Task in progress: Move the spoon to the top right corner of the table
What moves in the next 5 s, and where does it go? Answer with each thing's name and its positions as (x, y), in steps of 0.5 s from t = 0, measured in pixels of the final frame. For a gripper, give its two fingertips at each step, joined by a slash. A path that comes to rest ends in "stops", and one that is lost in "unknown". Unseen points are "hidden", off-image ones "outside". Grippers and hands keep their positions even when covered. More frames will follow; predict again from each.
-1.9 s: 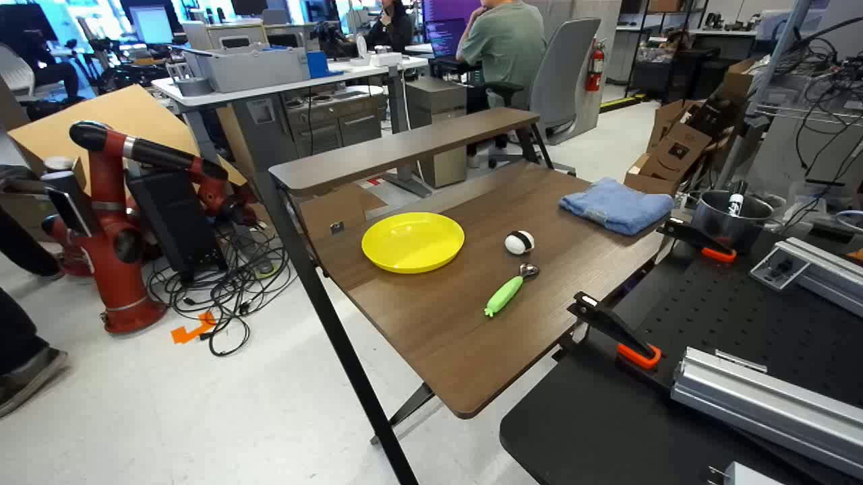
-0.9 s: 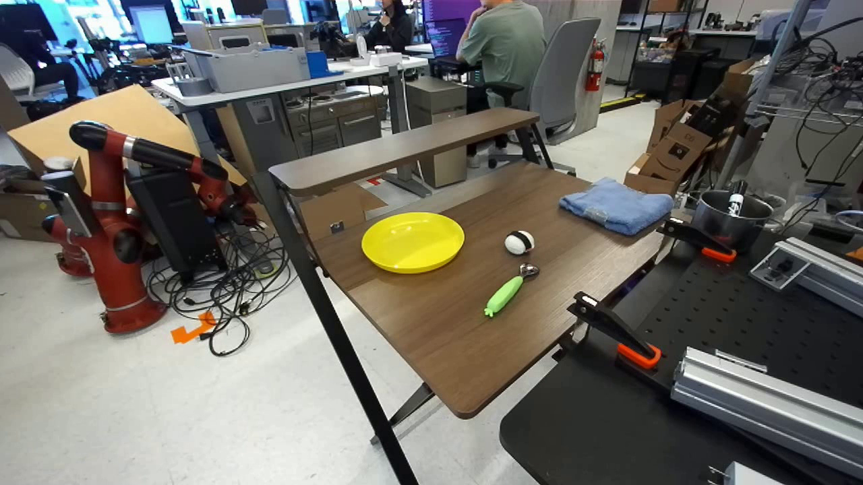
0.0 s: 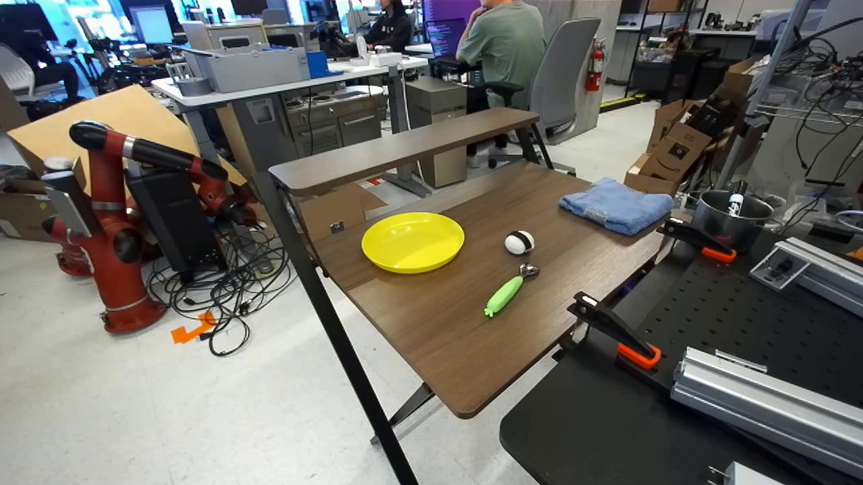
gripper: outside outside outside (697, 85)/(632, 90) (619, 164)/(550, 163) (597, 217)/(534, 216) (569, 269)/(508, 266) (524, 294)/(466, 283) (524, 299)/(468, 287) (512, 306)/(483, 301) (502, 304)/(486, 302)

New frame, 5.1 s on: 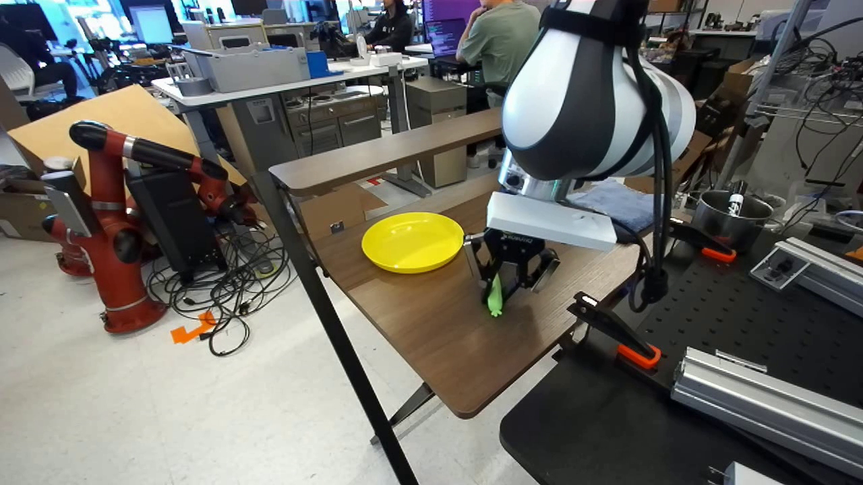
green-handled spoon: (496, 290) (506, 233) (516, 177) (539, 141) (544, 144) (545, 156) (546, 168) (545, 177) stops
gripper: (501, 303)/(485, 300) (496, 273)/(480, 270) (517, 197)/(502, 192) (538, 150)/(525, 143) (552, 161)/(541, 154) (546, 175)/(536, 168) (542, 179)/(533, 173) (541, 189)/(533, 183) (542, 188)/(522, 173) (542, 170)/(514, 148) (544, 153)/(514, 129)

